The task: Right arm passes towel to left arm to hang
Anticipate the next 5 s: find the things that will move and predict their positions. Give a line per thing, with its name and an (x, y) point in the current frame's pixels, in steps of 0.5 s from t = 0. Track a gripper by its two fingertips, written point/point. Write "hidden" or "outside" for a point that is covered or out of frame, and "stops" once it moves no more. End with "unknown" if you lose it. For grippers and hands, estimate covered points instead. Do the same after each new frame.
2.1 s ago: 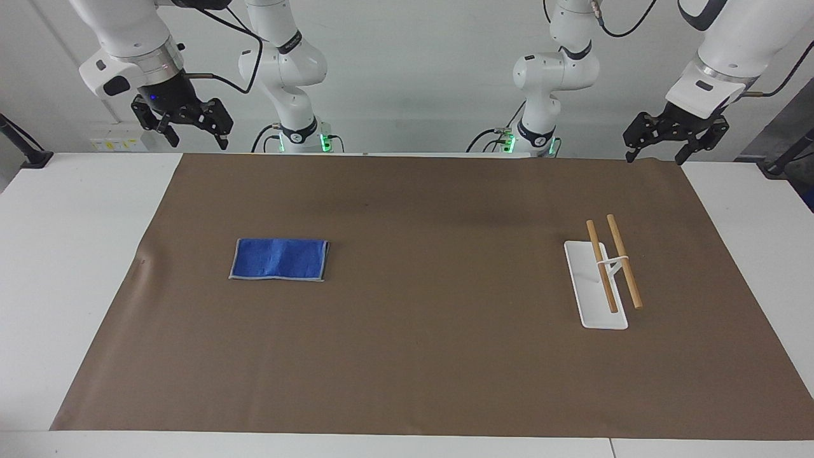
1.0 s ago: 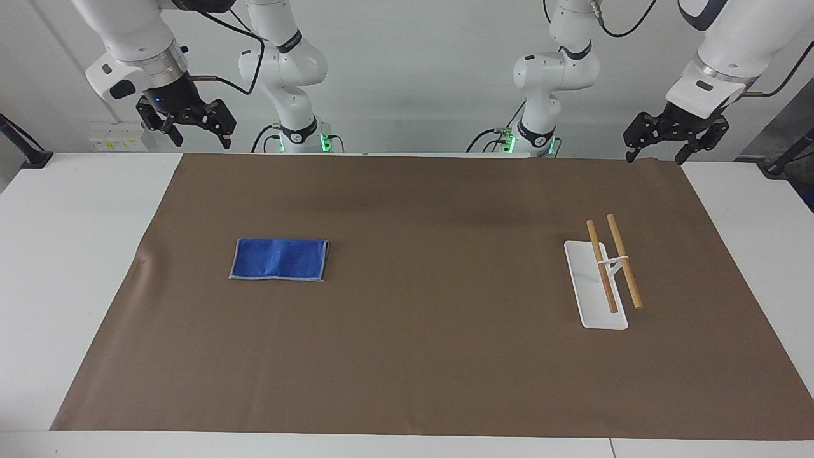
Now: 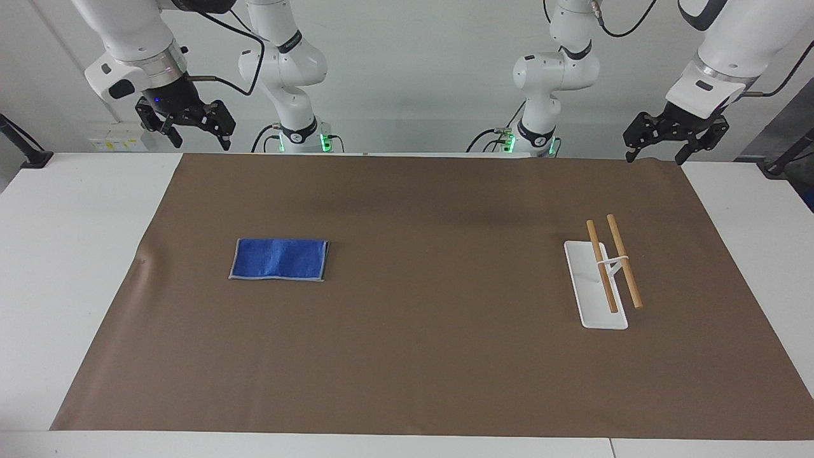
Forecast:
blue towel: (279, 260) (279, 260) (279, 260) (279, 260) (279, 260) (279, 260) (279, 260) (279, 260) (279, 260) (282, 266) (302, 270)
robot's right gripper: (179, 143)/(224, 145) (178, 143)/(224, 146) (178, 147)/(224, 150) (203, 179)/(248, 179) (248, 221)/(287, 221) (261, 244)/(296, 243) (259, 256)/(293, 255) (262, 257)/(293, 256) (274, 259)/(285, 259) (279, 256)/(280, 256) (304, 252)/(306, 252)

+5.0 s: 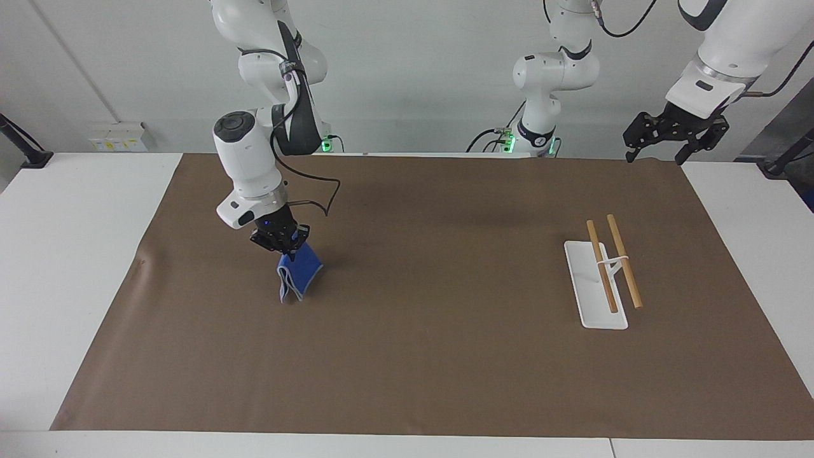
blue towel: (299, 271) (351, 253) (398, 232) (441, 201) (440, 198) (440, 198) (440, 198) (440, 198) (441, 199) (460, 213) (479, 224)
robot's left gripper: (631, 159)/(677, 161) (614, 160)/(660, 162) (538, 177)/(573, 177) (506, 181)/(529, 180) (460, 177)/(474, 175) (451, 185)/(458, 183) (452, 204)/(455, 201) (450, 208)/(451, 208) (454, 209)/(454, 209) (456, 210)/(456, 210) (490, 226)/(490, 226)
robot's right gripper: (302, 253)/(303, 253) (352, 236)/(354, 236) (404, 209)/(405, 208) (426, 192)/(427, 192) (424, 191)/(425, 191) (424, 191)/(425, 191) (424, 191)/(425, 190) (424, 191)/(425, 190) (421, 191)/(426, 187) (351, 216)/(378, 202) (250, 235)/(290, 231)

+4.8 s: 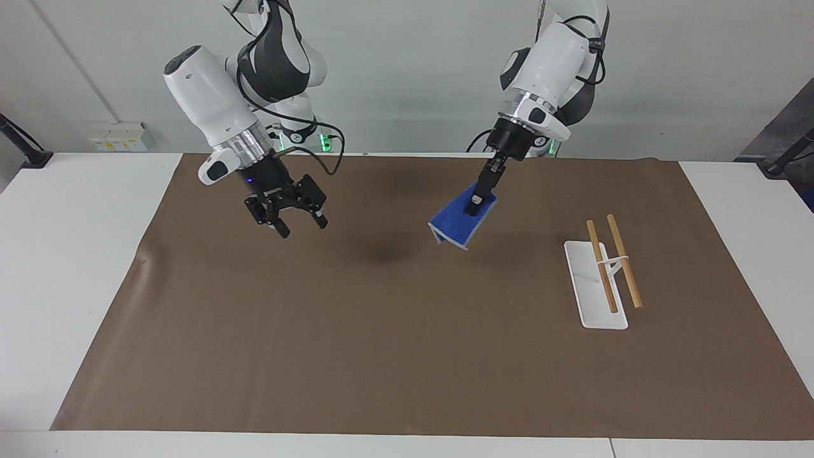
blue towel: (463, 218) (495, 232) (515, 241) (539, 248) (606, 260) (613, 264) (625, 266) stops
robot's left gripper: (467, 215)/(467, 215) (510, 235)/(510, 235) (548, 250)/(548, 249) (586, 255)/(585, 254) (626, 260)/(625, 260) (652, 267)/(651, 267) (665, 266)/(664, 266) (670, 264)/(670, 264) (671, 263)/(671, 263) (678, 263)/(673, 261) (688, 264)/(660, 254)
robot's right gripper: (289, 233)/(324, 224) (227, 231)/(269, 229) (202, 197)/(247, 198) (158, 145)/(207, 151) (162, 154)/(209, 159) (167, 159)/(211, 164) (172, 161)/(217, 164) (176, 162)/(221, 165) stops

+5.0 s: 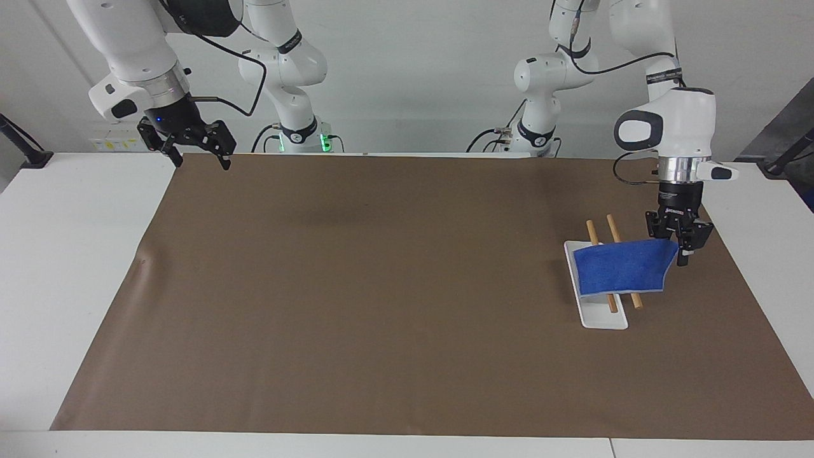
blue towel: (625, 267) (612, 270) stops
robot's left gripper: (690, 263)/(660, 253) (707, 259)/(668, 245) (704, 255)/(671, 236) (626, 258)/(619, 238) (599, 243)/(627, 234) (620, 208)/(663, 208) (625, 172)/(671, 176) (622, 155)/(668, 160) (623, 151)/(668, 156) (623, 155)/(668, 160) (624, 158)/(669, 162)

